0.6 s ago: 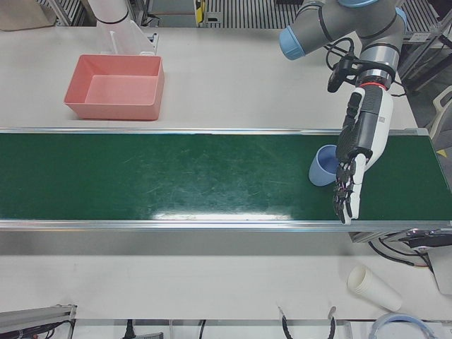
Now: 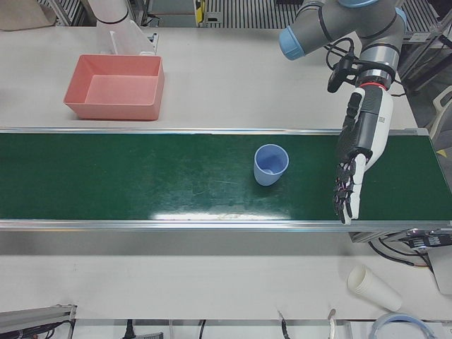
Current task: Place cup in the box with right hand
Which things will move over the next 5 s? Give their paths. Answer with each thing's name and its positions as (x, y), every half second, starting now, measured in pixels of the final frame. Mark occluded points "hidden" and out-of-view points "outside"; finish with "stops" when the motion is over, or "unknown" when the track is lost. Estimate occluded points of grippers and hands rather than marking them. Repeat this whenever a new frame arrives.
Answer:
blue plastic cup: (270, 165) (221, 164) (172, 164) (124, 164) (78, 163) (31, 163) (5, 169) hidden hidden hidden hidden

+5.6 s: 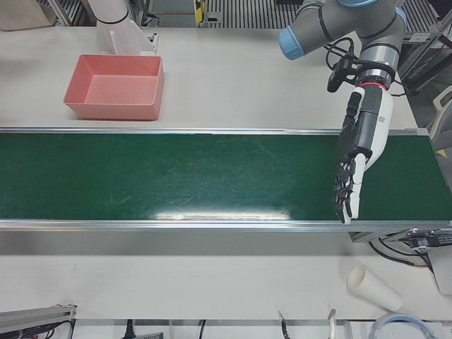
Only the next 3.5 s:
blue plastic cup: hidden hidden hidden (111, 93) (117, 94) (123, 96) stops

